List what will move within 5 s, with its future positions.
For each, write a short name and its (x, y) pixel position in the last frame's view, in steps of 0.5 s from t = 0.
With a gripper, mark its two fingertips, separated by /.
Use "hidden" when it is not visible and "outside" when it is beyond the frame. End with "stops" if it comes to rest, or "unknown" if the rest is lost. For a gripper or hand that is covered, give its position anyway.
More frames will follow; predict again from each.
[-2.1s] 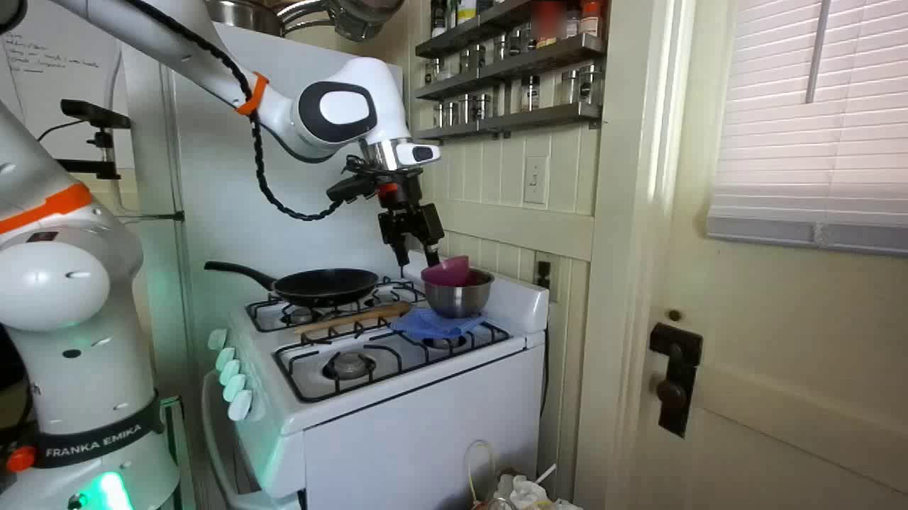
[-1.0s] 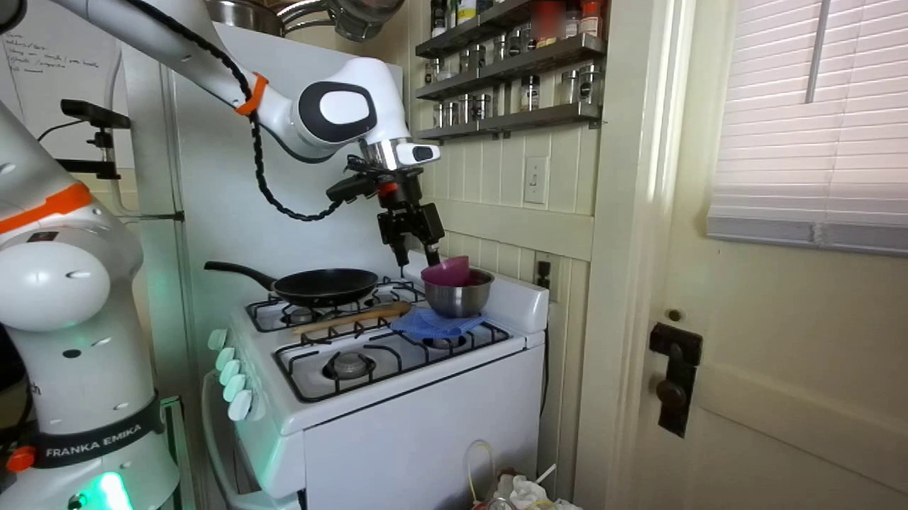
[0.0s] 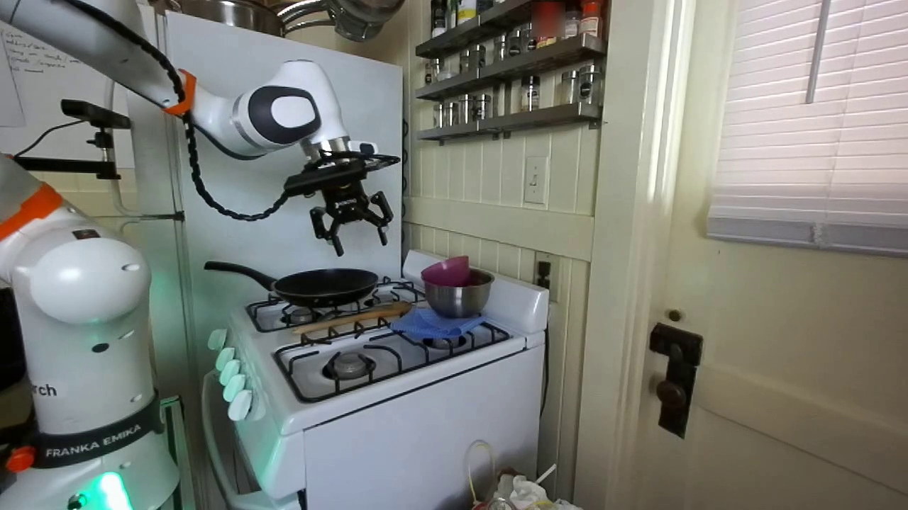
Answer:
gripper: (384, 244)/(343, 255) (356, 235)/(315, 243) (349, 236)/(309, 246) (328, 239)/(293, 252) (305, 251)/(278, 263) (297, 274)/(277, 284) (320, 279)/(301, 293) (325, 281)/(305, 295) (323, 288)/(301, 304) (330, 287)/(308, 304) (332, 288)/(310, 305)

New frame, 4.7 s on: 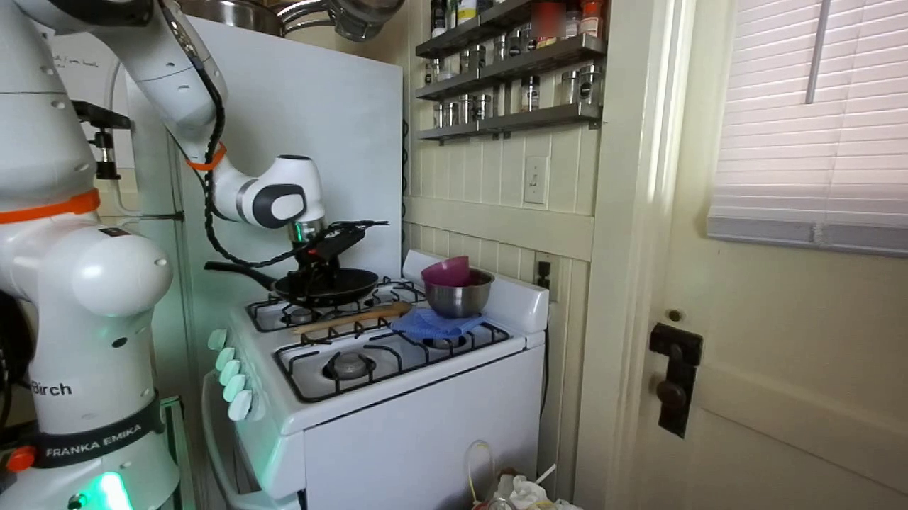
black frying pan: (316, 285) (318, 283) (319, 283) (323, 283) (332, 282) (342, 281) stops
gripper: (330, 289)/(308, 306) (339, 284)/(318, 303) (341, 287)/(319, 306) (337, 296)/(324, 308) (335, 297)/(329, 302) (332, 287)/(327, 290) (332, 267)/(332, 267) (320, 280)/(319, 280) (339, 275)/(327, 286) (347, 270)/(326, 290) (355, 274)/(336, 295)

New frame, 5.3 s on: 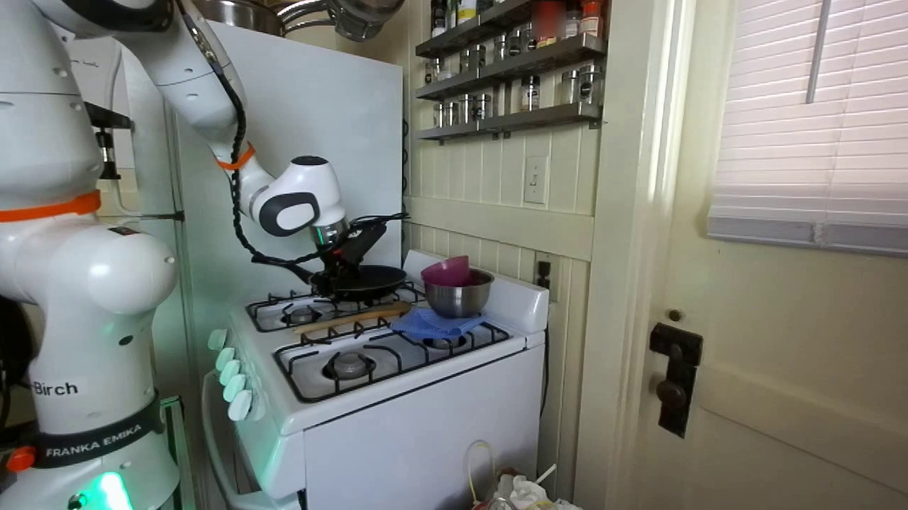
black frying pan: (349, 281) (349, 281) (352, 278) (357, 274) (365, 268) (373, 264) (372, 264) (372, 264) (373, 256) (374, 247) (375, 243)
gripper: (355, 280)/(337, 301) (355, 289)/(342, 303) (353, 297)/(349, 301) (355, 289)/(352, 292) (358, 273)/(357, 275) (355, 268)/(353, 270) (344, 268)/(342, 270) (350, 271)/(348, 273) (352, 251)/(350, 254) (345, 248)/(343, 250) (339, 241)/(336, 244)

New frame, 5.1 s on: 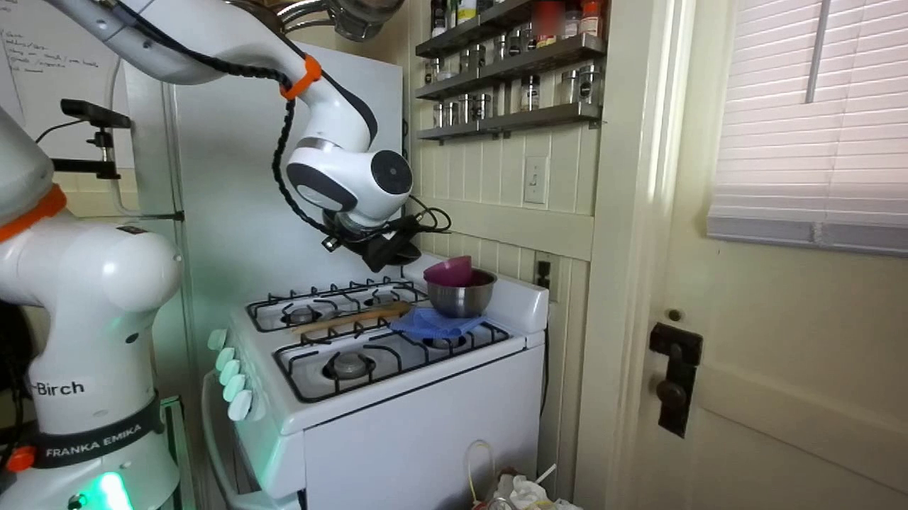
black frying pan: (375, 242) (380, 243) (380, 245) (377, 242) (372, 226) (368, 204) (366, 183) (364, 163) (373, 146) (393, 133) (404, 116)
gripper: (340, 240)/(337, 242) (346, 236)/(343, 238) (345, 245)/(342, 247) (340, 240)/(337, 242) (343, 226)/(339, 227) (341, 202)/(338, 204) (340, 179)/(337, 181) (340, 163)/(337, 165) (339, 166)/(336, 168) (360, 142)/(357, 143) (362, 115)/(359, 116)

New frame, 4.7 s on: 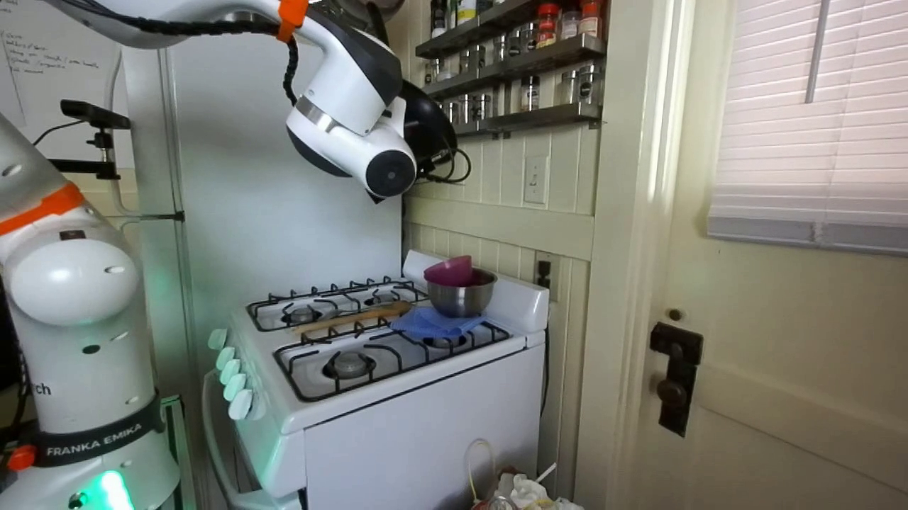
black frying pan: (402, 127) (405, 107) (394, 98) (389, 91) (386, 88) (388, 67) (386, 49) (390, 34) (393, 36) (394, 42) (388, 42)
gripper: (362, 124)/(359, 126) (363, 110)/(360, 112) (355, 98)/(351, 100) (351, 91)/(347, 93) (349, 91)/(346, 93) (352, 70)/(348, 71) (348, 53)/(345, 55) (349, 29)/(346, 31) (353, 36)/(349, 38) stops

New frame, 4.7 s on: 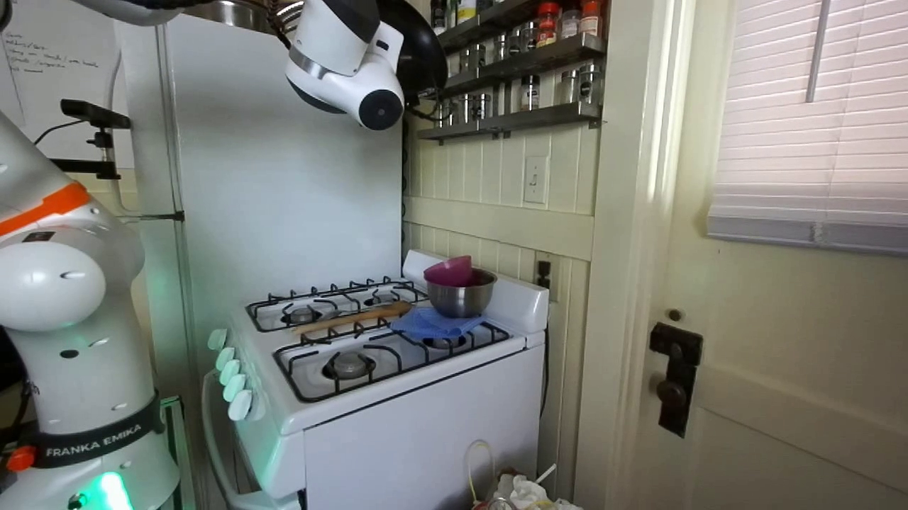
black frying pan: (394, 45) (382, 39) (373, 33) (373, 36) (374, 40) (373, 38) (371, 34) (373, 28) (382, 18) (387, 13) (390, 13)
gripper: (358, 44)/(354, 45) (345, 31)/(341, 32) (332, 12)/(328, 13) (336, 21)/(332, 22) (336, 22)/(333, 22) (349, 30)/(345, 31) (340, 17)/(337, 18) (331, 9)/(327, 9) outside outside outside

